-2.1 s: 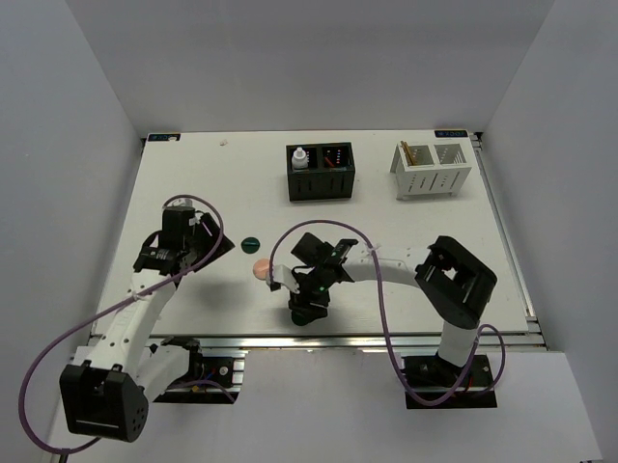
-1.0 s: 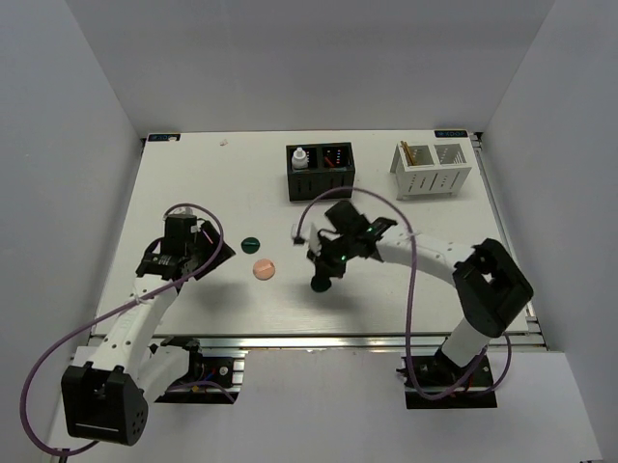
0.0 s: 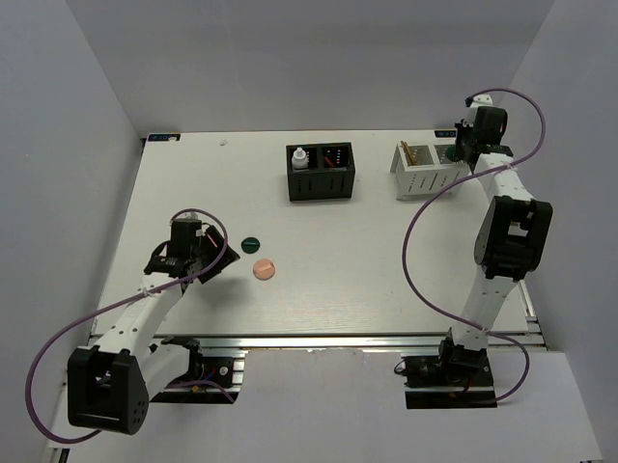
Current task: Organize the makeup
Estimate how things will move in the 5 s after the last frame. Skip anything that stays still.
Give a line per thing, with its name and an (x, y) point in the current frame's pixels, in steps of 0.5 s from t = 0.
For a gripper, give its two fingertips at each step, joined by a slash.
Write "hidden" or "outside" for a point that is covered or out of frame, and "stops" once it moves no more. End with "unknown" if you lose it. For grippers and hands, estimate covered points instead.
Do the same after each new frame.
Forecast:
peach round makeup puff: hidden hidden (215, 246) (215, 246) (220, 242) (258, 221) (300, 201) (311, 204) (319, 201) (433, 154) (452, 150)
robot's left gripper: (220, 268)/(237, 256) (219, 258)/(237, 245) (205, 253)/(221, 241) (199, 248)/(215, 238) (212, 244)/(212, 244) (262, 206)/(262, 206) (301, 198)/(301, 198) (311, 204)/(311, 204) (303, 206)/(317, 197) (270, 202)/(285, 188) (237, 221)/(260, 207)
robot's right gripper: (461, 148)/(461, 148) (455, 146)/(466, 145) (402, 157)/(410, 149) (374, 202)/(379, 192) (373, 206)/(378, 196) (324, 226)/(335, 219) (310, 201)/(322, 203) (312, 199)/(318, 200) (318, 197)/(318, 197) (429, 148)/(429, 148) (455, 145)/(455, 145)

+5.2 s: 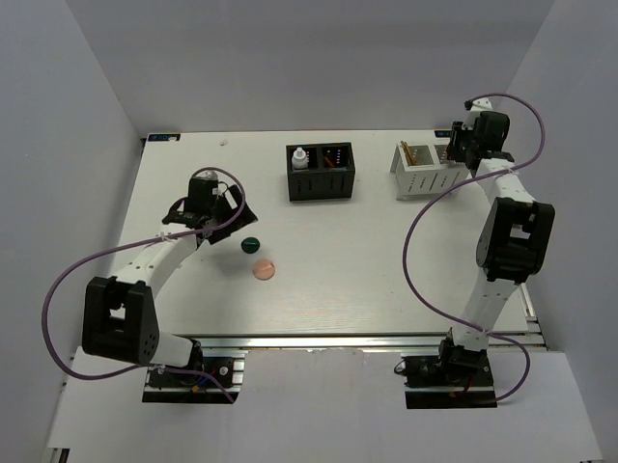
dark green round makeup puff: (250, 245) (250, 245) (250, 245) (263, 239) (294, 225) (312, 225) (314, 222) (362, 188) (443, 140) (448, 155) hidden
robot's left gripper: (231, 232)/(255, 219) (233, 247)/(259, 238) (242, 248)/(252, 245) (250, 244)/(250, 244) (284, 228)/(284, 228) (307, 226)/(307, 226) (308, 225)/(308, 225) (291, 223)/(311, 216) (262, 228)/(282, 220) (248, 244)/(269, 238) (249, 263)/(262, 260)
robot's right gripper: (449, 149)/(458, 149) (451, 136)/(469, 137) (445, 142)/(462, 145) (388, 166)/(400, 157) (323, 248)/(333, 243) (306, 229)/(315, 228) (313, 227)/(313, 227) (342, 202)/(342, 202) (455, 139)/(455, 139) (443, 160)/(459, 156) (445, 141)/(463, 135)

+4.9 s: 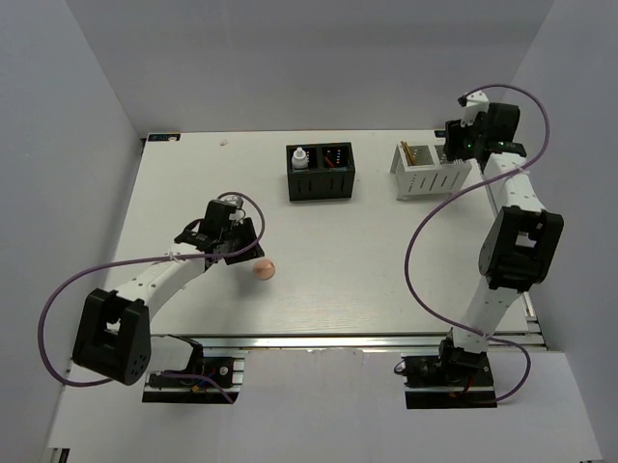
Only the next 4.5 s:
peach round makeup puff: (264, 269) (264, 269) (273, 258) (300, 234) (311, 225) (358, 180) (441, 153) (450, 154) stops
robot's left gripper: (249, 257)/(263, 253) (252, 272)/(263, 271) (269, 258)/(269, 258) (299, 234)/(299, 234) (308, 227)/(308, 227) (295, 225)/(317, 220) (289, 220)/(312, 216) (284, 222)/(307, 219) (276, 223)/(300, 219) (261, 204)/(285, 198)
robot's right gripper: (445, 149)/(462, 145) (431, 138)/(448, 130) (345, 216)/(359, 204) (314, 228)/(327, 224) (310, 228)/(316, 226) (344, 193)/(344, 193) (452, 147)/(452, 147) (446, 157)/(464, 156) (440, 147)/(469, 143) (432, 186)/(460, 185)

